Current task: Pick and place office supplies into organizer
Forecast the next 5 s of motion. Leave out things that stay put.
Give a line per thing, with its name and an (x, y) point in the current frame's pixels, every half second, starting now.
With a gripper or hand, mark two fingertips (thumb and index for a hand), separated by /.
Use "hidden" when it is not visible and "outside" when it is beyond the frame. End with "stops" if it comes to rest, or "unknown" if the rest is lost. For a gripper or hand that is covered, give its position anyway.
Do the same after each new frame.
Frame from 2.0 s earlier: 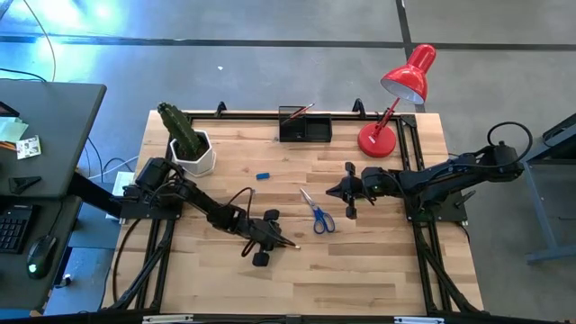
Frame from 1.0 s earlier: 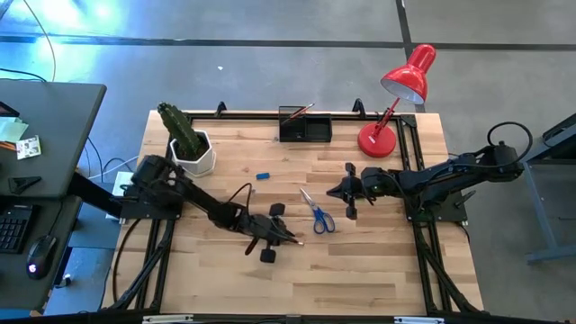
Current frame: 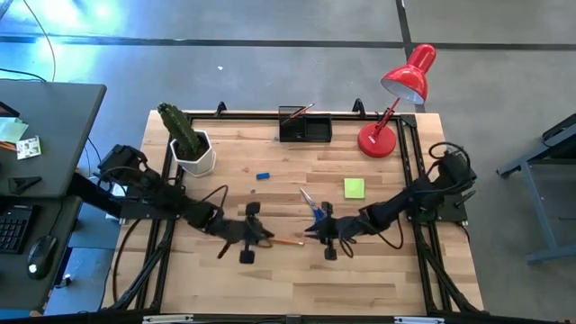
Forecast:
orange pencil: (278, 240) (277, 240) (276, 240) (276, 239) (276, 239) (279, 240) (280, 240) (279, 239) (277, 242) (278, 241) (289, 217)
robot's left gripper: (275, 237)/(275, 237) (264, 257)/(264, 257) stops
robot's right gripper: (305, 237)/(305, 232) (295, 250)/(295, 245) (294, 251)/(294, 246) (294, 249)/(295, 244) (296, 244)/(297, 239) (302, 244)/(303, 239) (301, 247)/(302, 242) (302, 249)/(303, 244) (303, 248)/(303, 247) (304, 246)/(304, 245) (313, 224)/(313, 224)

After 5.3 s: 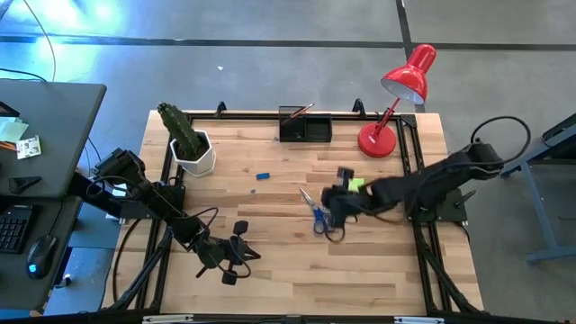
orange pencil: (298, 199) (301, 129) (299, 120) stops
robot's left gripper: (261, 257)/(261, 258) (261, 257)/(261, 258) (260, 255)/(260, 255) (262, 249)/(262, 250) (267, 240)/(267, 240) (267, 241)/(267, 241) (267, 241)/(267, 242) (268, 234)/(268, 234) (274, 197)/(274, 198) (266, 172)/(268, 182) (264, 174)/(265, 181)
robot's right gripper: (323, 193)/(323, 192) (323, 134)/(323, 133) (327, 117)/(328, 117) (326, 113)/(326, 112) (324, 112)/(324, 111) (321, 111)/(321, 102) (324, 137)/(326, 132) (315, 163)/(315, 160) (315, 186)/(316, 184) (314, 197)/(314, 194) (313, 198)/(313, 196)

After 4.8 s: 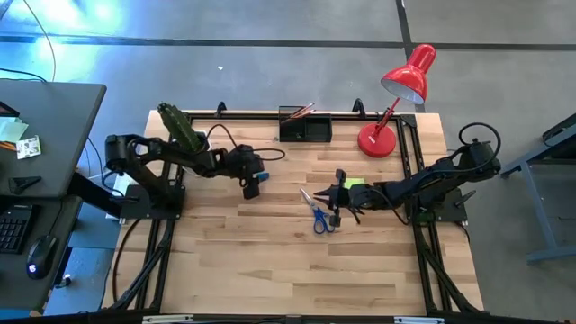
blue eraser: (263, 176) (264, 177) (267, 173) (282, 157) (289, 146) hidden hidden (296, 134) stops
robot's left gripper: (264, 172)/(266, 180) (264, 174)/(265, 179) (267, 173)/(267, 177) (283, 152)/(284, 155) (292, 139)/(293, 142) (291, 127)/(293, 129) (294, 148)/(295, 151) (291, 148)/(293, 153) (287, 149)/(292, 158) (283, 149)/(288, 159) (282, 150)/(287, 160)

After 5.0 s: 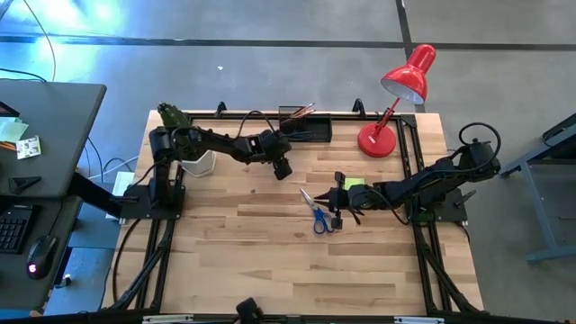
hand on the left: outside outside (251, 315)/(225, 312) outside outside outside outside outside outside (244, 314)/(237, 304) (248, 321)/(241, 314)
robot's left gripper: (282, 150)/(287, 160) (279, 163)/(283, 174) (273, 136)/(280, 145) (268, 133)/(274, 142) (272, 134)/(277, 143) (272, 135)/(277, 144) (272, 140)/(274, 143) (269, 144)/(270, 146) (283, 134)/(284, 135) (282, 128)/(286, 134) (282, 139)/(287, 147)

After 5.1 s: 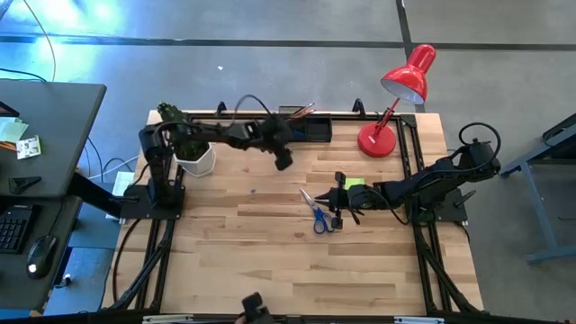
robot's left gripper: (288, 145)/(291, 153) (284, 159)/(286, 165) (272, 193)/(273, 194) (259, 216)/(259, 216) (251, 216)/(251, 216) stops
robot's right gripper: (314, 201)/(314, 199) (315, 198)/(315, 196) (305, 185)/(306, 180) (283, 160)/(286, 155) (287, 152)/(289, 147) (286, 152)/(290, 147) (284, 156)/(290, 149) (290, 158)/(294, 151) (293, 159)/(297, 150) (286, 150)/(289, 141) (288, 154)/(292, 145)

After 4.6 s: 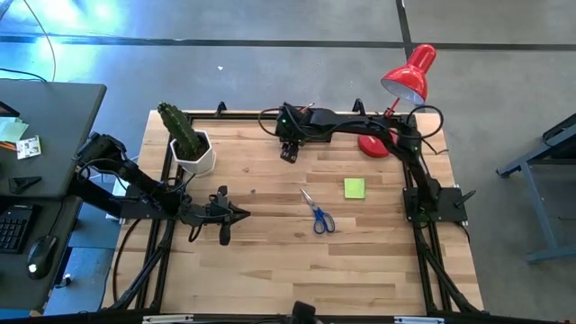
robot's right gripper: (285, 149)/(289, 140) (286, 153)/(290, 144) (286, 154)/(291, 146) (286, 157)/(291, 149) (286, 161)/(290, 152) (288, 175)/(290, 166) (255, 196)/(257, 185) (249, 190)/(255, 181) (248, 189)/(255, 180) (249, 192)/(256, 183) (252, 194)/(255, 189)

